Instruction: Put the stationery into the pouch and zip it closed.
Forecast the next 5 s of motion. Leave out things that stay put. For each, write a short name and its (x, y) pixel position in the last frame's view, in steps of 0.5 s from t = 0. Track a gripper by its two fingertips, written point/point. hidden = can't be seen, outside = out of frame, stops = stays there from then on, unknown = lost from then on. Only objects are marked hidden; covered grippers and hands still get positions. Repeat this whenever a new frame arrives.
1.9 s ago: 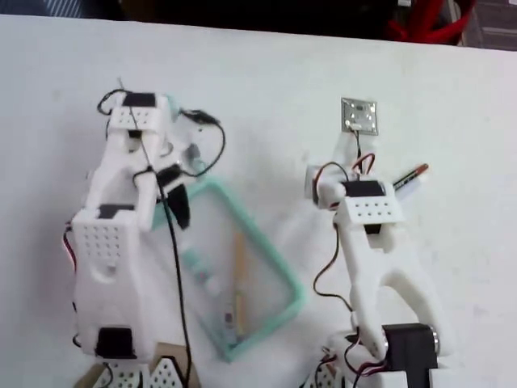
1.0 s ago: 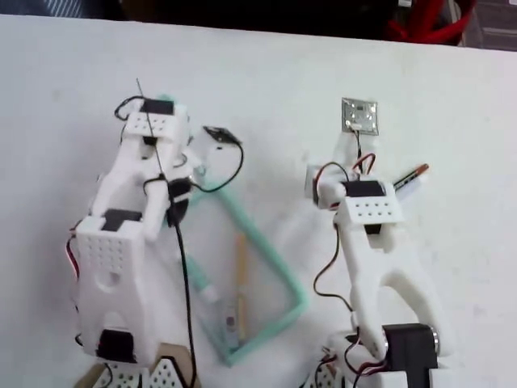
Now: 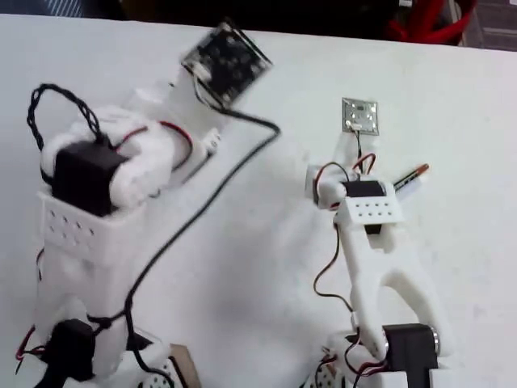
mesh pouch with mint trim: hidden (216, 166) (223, 161) (233, 122) (241, 147) (240, 149) (239, 150) (238, 151) (237, 156) (247, 155) (254, 154)
left gripper: (183, 122)/(191, 126) (213, 127)/(221, 131) (216, 123)/(224, 128) (221, 101)/(231, 106) (238, 147)/(247, 153) (234, 157)/(245, 162) (234, 157)/(244, 163) (217, 151)/(244, 163) (166, 150)/(219, 170) (168, 160)/(218, 179) (203, 172)/(248, 192)
right gripper: (330, 199)/(355, 199) (333, 198)/(359, 198) (335, 197)/(361, 198) (336, 196)/(364, 197) (334, 177)/(366, 178) (307, 105)/(344, 100) (274, 88)/(308, 83) (259, 104)/(281, 99) (263, 104)/(273, 101) (267, 105)/(276, 102) (266, 107)/(275, 104)

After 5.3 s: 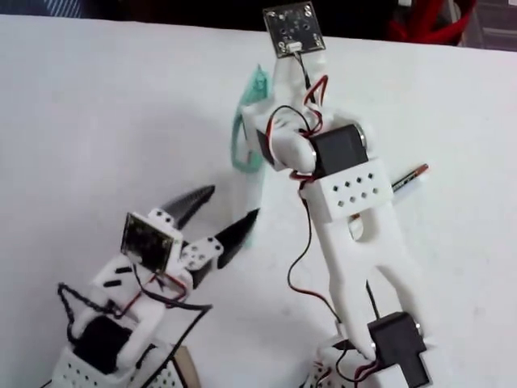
mesh pouch with mint trim: (253, 155) (251, 155) (246, 154) (245, 148) (245, 148) (245, 149) (240, 147) stops
left gripper: (215, 186)/(259, 209) (228, 164)/(271, 181) (215, 166)/(246, 171) (211, 169)/(244, 173) (206, 168)/(241, 172) (207, 167)/(245, 174) (200, 167)/(239, 172) stops
right gripper: (266, 108)/(275, 104) (263, 109)/(272, 106) (264, 105)/(288, 99) (295, 109)/(371, 87) (363, 235)/(443, 175) (370, 229)/(443, 179) (392, 148)/(445, 146) (415, 148)/(453, 157) (412, 160)/(443, 171) (410, 164)/(437, 174) (411, 166)/(428, 175)

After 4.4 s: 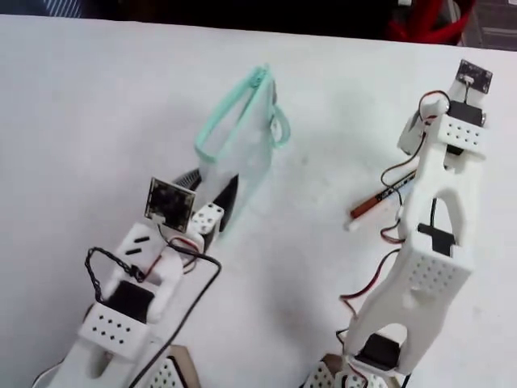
red and black pen: (389, 192) (389, 191) (388, 190) (395, 178) (411, 142) (349, 95) (255, 72) (232, 89) (229, 108) hidden hidden
right gripper: (410, 164)/(439, 174) (411, 166)/(430, 175) (413, 167)/(422, 175) (418, 145)/(427, 152) (438, 99)/(448, 105) (379, 35)/(399, 39) (268, 4)/(288, 5) (235, 31)/(258, 29) (228, 70)/(257, 66) (254, 101)/(293, 92) (346, 97)/(390, 95)

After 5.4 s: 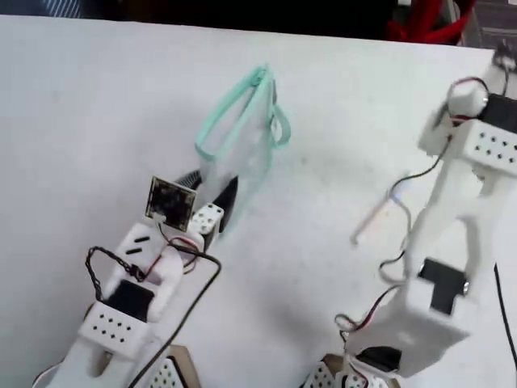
pastel white pen: (383, 207) (383, 207) (383, 207) (383, 207) (381, 206) (369, 200) (354, 192) (346, 160) (312, 95) (255, 53) hidden
right gripper: (429, 154)/(464, 166) (417, 177)/(447, 188) (401, 175)/(427, 188) (400, 175)/(417, 186) (401, 175)/(413, 185) (385, 164)/(396, 171) (365, 149)/(377, 154) (352, 111)/(366, 113) (316, 52)/(340, 51) (251, 12)/(282, 9) (226, 27)/(261, 21)

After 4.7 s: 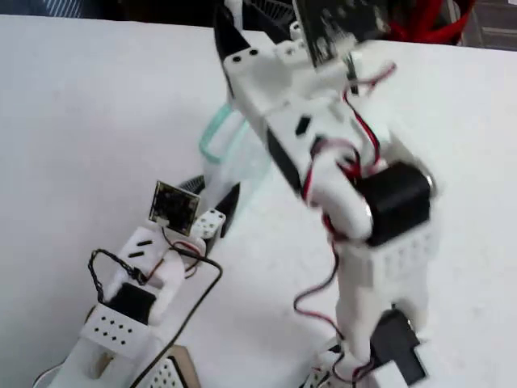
mesh pouch with mint trim: (242, 150) (242, 150) (242, 150) (249, 153) (260, 158) (259, 158) (256, 159) (255, 155) (244, 154) (246, 155) (264, 159)
left gripper: (203, 175)/(240, 182) (203, 175)/(240, 182) (203, 175)/(240, 182) (211, 178)/(246, 187) (224, 183)/(255, 194) (225, 183)/(255, 196) (225, 183)/(256, 196) (223, 186)/(257, 198) (216, 187)/(253, 198) (199, 169)/(243, 185) (177, 142)/(227, 158)
right gripper: (221, 4)/(246, 0) (230, 42)/(272, 35) (258, 49)/(306, 44) (288, 62)/(329, 64) (295, 93)/(322, 105) (289, 100)/(307, 111) (285, 104)/(295, 110) (292, 90)/(301, 94) (266, 79)/(275, 79) (269, 94)/(278, 92) (290, 103)/(301, 101)

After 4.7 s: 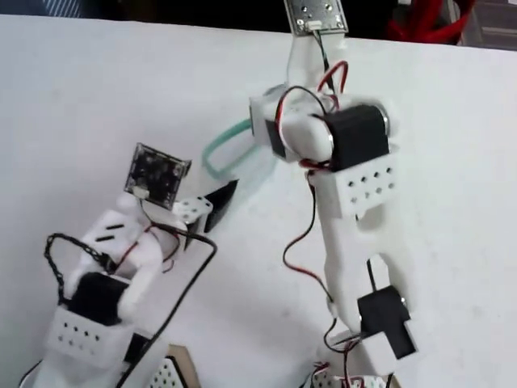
mesh pouch with mint trim: (248, 156) (275, 162) (301, 167) (317, 168) (323, 165) (324, 162) (326, 161) (310, 171) (253, 192) (261, 200) (270, 209)
red and black pen: hidden hidden hidden hidden (315, 168) (320, 162) (325, 159) hidden hidden hidden hidden
left gripper: (191, 160)/(238, 179) (167, 130)/(220, 144) (142, 100)/(201, 109) (169, 111)/(225, 125) (227, 148)/(274, 171) (270, 177)/(311, 202) (297, 173)/(335, 195) (292, 158)/(319, 169) (258, 144)/(279, 150) (274, 155)/(291, 162) (289, 167)/(302, 175)
right gripper: (274, 102)/(284, 99) (301, 105)/(312, 102) (328, 107)/(341, 105) (342, 118)/(354, 115) (348, 129)/(357, 125) (357, 116)/(367, 115) (364, 111)/(373, 110) (370, 119)/(379, 120) (347, 133)/(354, 136) (358, 143)/(376, 144) (370, 153)/(397, 151)

